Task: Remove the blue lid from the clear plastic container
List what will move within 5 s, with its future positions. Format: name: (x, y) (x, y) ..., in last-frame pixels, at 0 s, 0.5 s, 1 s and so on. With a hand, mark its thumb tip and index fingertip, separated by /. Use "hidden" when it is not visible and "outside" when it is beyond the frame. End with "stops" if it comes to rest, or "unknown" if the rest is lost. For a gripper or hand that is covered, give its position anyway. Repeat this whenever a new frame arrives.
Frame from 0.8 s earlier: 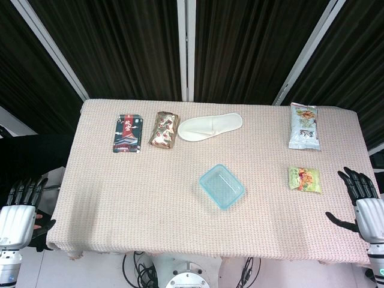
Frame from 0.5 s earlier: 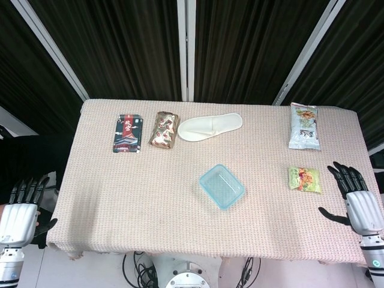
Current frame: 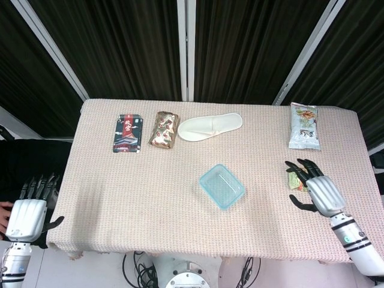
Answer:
blue plastic lid: (222, 187) (222, 187) (216, 190) (212, 193) (212, 193) (212, 193) (212, 193) (212, 192) stops
clear plastic container: (221, 188) (221, 188) (216, 191) (212, 194) (212, 194) (212, 194) (212, 194) (212, 193) stops
black smartphone: hidden (4, 124) (8, 130) (11, 134) (11, 131) (13, 128) (15, 128) (15, 130) (13, 132) stops
left robot hand: (64, 217)/(59, 175) (68, 213)/(64, 173) (71, 210)/(69, 170) (87, 208)/(91, 169) (151, 213)/(174, 181) (192, 218)/(221, 188) (199, 211)/(222, 178) (199, 207)/(219, 173) (202, 207)/(220, 173) stops
right robot hand: (290, 196)/(286, 162) (251, 178)/(242, 169) (237, 187)/(224, 165) (234, 192)/(220, 159) (274, 187)/(272, 148) (296, 190)/(301, 150) (290, 196)/(291, 157) (276, 202)/(272, 165) (255, 206)/(247, 172) (240, 209)/(229, 178) (235, 211)/(223, 181)
human hand: (14, 205)/(13, 214) (2, 121)/(10, 135) (5, 121)/(14, 139) (8, 120)/(17, 142) (8, 117)/(17, 140) (12, 114)/(20, 136) (14, 115)/(21, 137) (13, 118)/(20, 138) (11, 120)/(19, 141) stops

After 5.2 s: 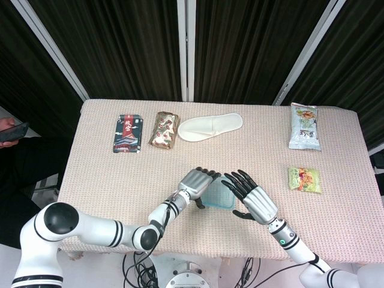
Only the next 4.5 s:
blue plastic lid: (215, 191) (215, 191) (214, 191) (214, 191) (214, 190) (213, 188) (218, 178) (235, 161) (245, 163) (247, 169)
clear plastic container: (215, 193) (215, 193) (214, 193) (214, 193) (213, 193) (210, 193) stops
left robot hand: (205, 208)/(221, 174) (204, 207)/(221, 174) (203, 207)/(220, 174) (203, 207)/(221, 174) (204, 208)/(222, 173) (195, 203)/(213, 167) (177, 191)/(192, 154) (153, 179)/(164, 140) (116, 172)/(118, 131) (67, 184)/(61, 144)
right robot hand: (233, 211)/(221, 181) (231, 211)/(219, 181) (230, 210)/(218, 179) (228, 208)/(218, 182) (228, 205)/(221, 196) (228, 201)/(226, 197) (232, 189)/(231, 185) (247, 174)/(246, 169) (269, 180)/(266, 156) (311, 191)/(316, 154)
human hand: (13, 121)/(19, 142) (10, 129)/(17, 143) (7, 132)/(17, 143) (12, 130)/(18, 144) (13, 128)/(19, 145) stops

